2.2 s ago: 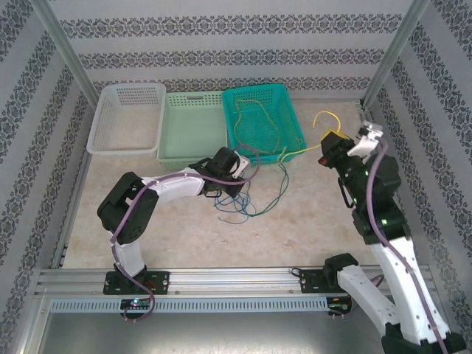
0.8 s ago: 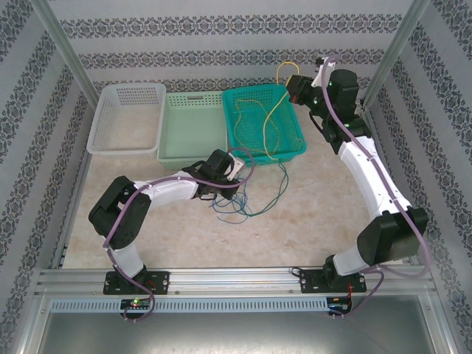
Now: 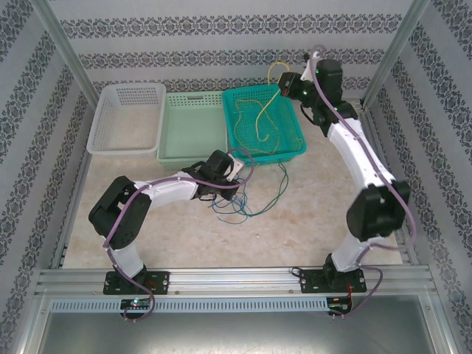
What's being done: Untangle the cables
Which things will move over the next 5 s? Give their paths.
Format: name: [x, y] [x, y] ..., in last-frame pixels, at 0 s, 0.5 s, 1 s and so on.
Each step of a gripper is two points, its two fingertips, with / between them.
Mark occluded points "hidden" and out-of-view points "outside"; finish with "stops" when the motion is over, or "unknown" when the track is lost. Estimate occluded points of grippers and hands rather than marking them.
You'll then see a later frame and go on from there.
yellow cable: [271, 97] [256, 128] stops
green cable: [270, 196] [270, 196] [270, 196] [270, 196] [270, 196] [270, 195] [279, 186] [291, 177] stops
green cable: [263, 200] [263, 200] [263, 200] [263, 200] [263, 200] [263, 199] [266, 195] [271, 192] [273, 198] stops
blue cable: [232, 204] [232, 204] [232, 204] [231, 204] [231, 204] [230, 204] [230, 200] [235, 199] [244, 207] stops
blue cable: [235, 201] [235, 201] [235, 201] [237, 201] [237, 201] [237, 200] [237, 196] [243, 196] [251, 203] stops
robot's left gripper: [235, 187]/[235, 187] [235, 187]/[235, 187] [234, 186]/[235, 186] [235, 183]/[235, 183] [234, 184]/[234, 184] [234, 183]/[234, 183] [225, 177]/[225, 177] [224, 181]/[229, 184] [226, 176]/[242, 188] [245, 197]/[253, 213] [254, 203]/[261, 220]
robot's right gripper: [281, 78]/[281, 78] [262, 116]/[273, 122] [273, 111]/[290, 117] [280, 177]/[294, 182] [271, 188]/[280, 191] [272, 187]/[275, 188] [286, 169]/[286, 169] [303, 159]/[303, 159] [296, 164]/[297, 164] stops

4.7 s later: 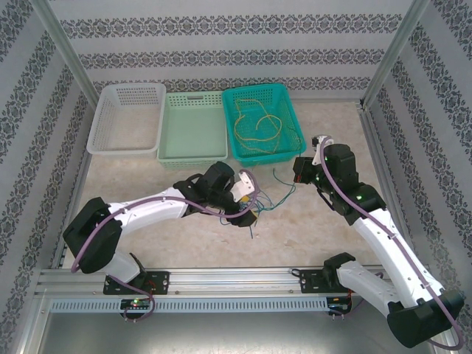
green cable: [289, 176] [290, 175] [301, 175] [313, 180] [306, 176] [286, 173] [264, 173] [250, 169] [243, 165] [177, 122] [142, 109]
green cable: [273, 198] [273, 198] [269, 192] [252, 177] [249, 184] [262, 205] stops
blue cable: [244, 207] [244, 207] [241, 208] [229, 207] [222, 209] [223, 211] [222, 209] stops
blue cable: [251, 203] [251, 203] [248, 202] [235, 200] [227, 204] [228, 209] stops
robot's left gripper: [249, 200]/[256, 217] [255, 204]/[261, 219] [248, 200]/[249, 200] [225, 186]/[225, 186] [231, 191]/[233, 192] [217, 177]/[235, 195] [224, 164]/[240, 185] [247, 170]/[257, 187] [248, 177]/[248, 177] [190, 126]/[190, 126] [152, 117]/[152, 117]
robot's right gripper: [296, 161]/[297, 161] [297, 160]/[297, 160] [312, 164]/[312, 164] [333, 172]/[334, 173] [322, 163]/[322, 163] [302, 156]/[302, 157] [274, 152]/[274, 152] [254, 148]/[255, 148] [252, 145]/[255, 145] [251, 146]/[273, 147] [256, 161]/[277, 162]

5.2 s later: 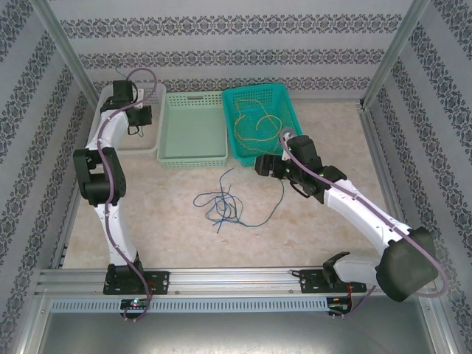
green cable: [134, 108] [138, 125] stops
green cable: [262, 205] [262, 205] [262, 205] [262, 205] [262, 205] [271, 211] [290, 197] [297, 179] [299, 167] [301, 158] [303, 163]
blue cable: [221, 207] [221, 207] [221, 207] [221, 207] [221, 207] [221, 207] [222, 205] [225, 206] [228, 208] stops
blue cable: [227, 208] [227, 208] [227, 208] [227, 208] [227, 208] [235, 215] [246, 214] [251, 210] [255, 207] [258, 204] [253, 199]
robot's left gripper: [146, 118]/[146, 118] [131, 127]/[154, 126] [129, 111]/[153, 106] [191, 137]/[214, 143] [194, 154]/[217, 162] [193, 153]/[216, 162] [196, 156]/[218, 164] [233, 159]/[250, 175] [248, 175]/[259, 188] [257, 186]/[269, 200] [266, 190]/[270, 195]
robot's right gripper: [259, 163]/[280, 164] [264, 166]/[285, 169] [276, 178]/[293, 181] [277, 202]/[292, 205] [269, 208]/[280, 209] [281, 209]/[281, 209] [306, 192]/[306, 192] [311, 170]/[311, 170] [312, 160]/[312, 160] [314, 156]/[314, 156] [312, 154]/[312, 154]

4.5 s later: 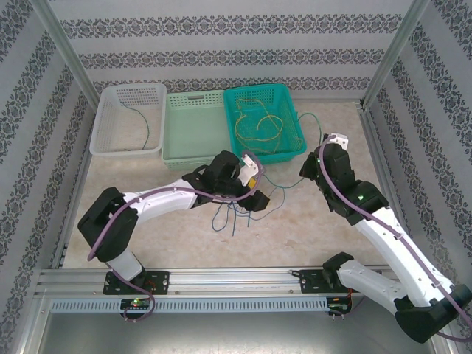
green cable: [302, 157] [303, 163] [304, 169] [303, 167] [304, 157] [286, 155] [276, 148] [259, 144] [240, 141] [214, 147] [186, 143]
blue cable: [258, 204] [253, 199] [248, 194] [246, 197] [246, 191] [244, 191] stops
robot's left gripper: [258, 186]/[270, 201] [266, 190]/[270, 194] [252, 178]/[252, 178] [245, 179]/[253, 185] [236, 171]/[254, 187] [235, 163]/[254, 171] [241, 160]/[255, 162] [234, 150]/[234, 150] [215, 146]/[215, 146] [200, 147]/[200, 147] [169, 137]/[169, 137]
robot's right gripper: [314, 156]/[314, 156] [312, 154]/[312, 154] [324, 168]/[324, 168] [320, 166]/[320, 166] [317, 157]/[318, 157] [295, 148]/[296, 148] [289, 136]/[289, 136] [279, 139]/[280, 140] [258, 138]/[258, 138] [242, 133]/[242, 134] [249, 126]/[252, 141]

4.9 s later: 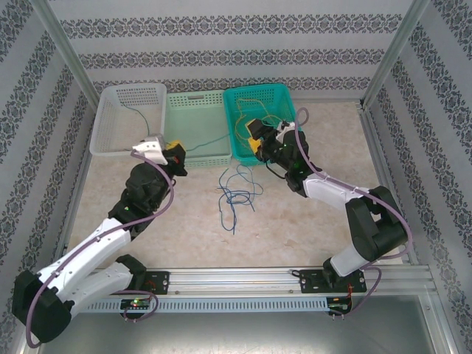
green cable: [193, 148] [159, 126] [124, 105] [132, 114] [136, 119] stops
blue cable: [232, 204] [232, 204] [232, 204] [232, 204] [232, 204] [232, 204] [232, 204] [232, 204] [232, 204] [233, 202] [239, 194]
robot's left gripper: [179, 142]/[179, 142] [125, 120]/[125, 119] [101, 117]/[101, 117] [109, 123]/[109, 123] [114, 136]/[114, 136] [101, 140]/[124, 127] [105, 134]/[130, 120] [151, 159]/[177, 153] [168, 167]/[191, 163] [169, 167]/[192, 162] [185, 158]/[209, 157]
robot's right gripper: [248, 124]/[250, 139] [257, 137]/[266, 146] [276, 157]/[291, 165] [282, 161]/[298, 169] [284, 162]/[299, 170] [283, 164]/[298, 173] [260, 177]/[275, 179] [235, 199]/[246, 197] [232, 214]/[240, 211] [240, 211]/[240, 211] [246, 206]/[247, 206]

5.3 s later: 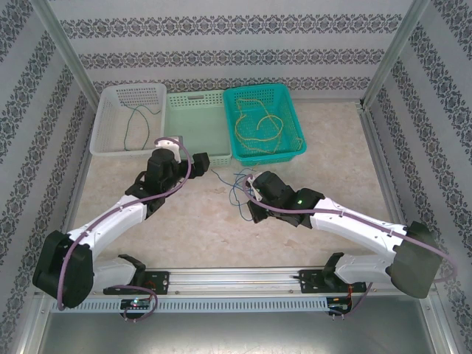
blue cable: [243, 196] [246, 196] [248, 195] [252, 194] [258, 193] [263, 194] [268, 195] stops
blue cable: [247, 185] [248, 183] [250, 182] [252, 179] [255, 176] [256, 176] [257, 176] [258, 172] [258, 172] [255, 176] [253, 177]
robot's left gripper: [181, 156]/[205, 155] [202, 167]/[223, 170] [218, 162]/[234, 167] [238, 169]/[244, 172] [238, 167]/[238, 168] [240, 166]/[240, 166] [241, 165]/[242, 165] [226, 148]/[227, 148] [234, 160]/[235, 160] [233, 163]/[234, 163] [233, 166]/[233, 167]
robot's right gripper: [251, 204]/[252, 204] [252, 200]/[252, 199] [248, 194]/[249, 194] [248, 195]/[248, 195] [270, 188]/[270, 188] [281, 191]/[281, 191] [284, 195]/[284, 196] [293, 185]/[299, 194] [284, 165]/[291, 170] [278, 156]/[282, 167] [265, 152]/[267, 166]

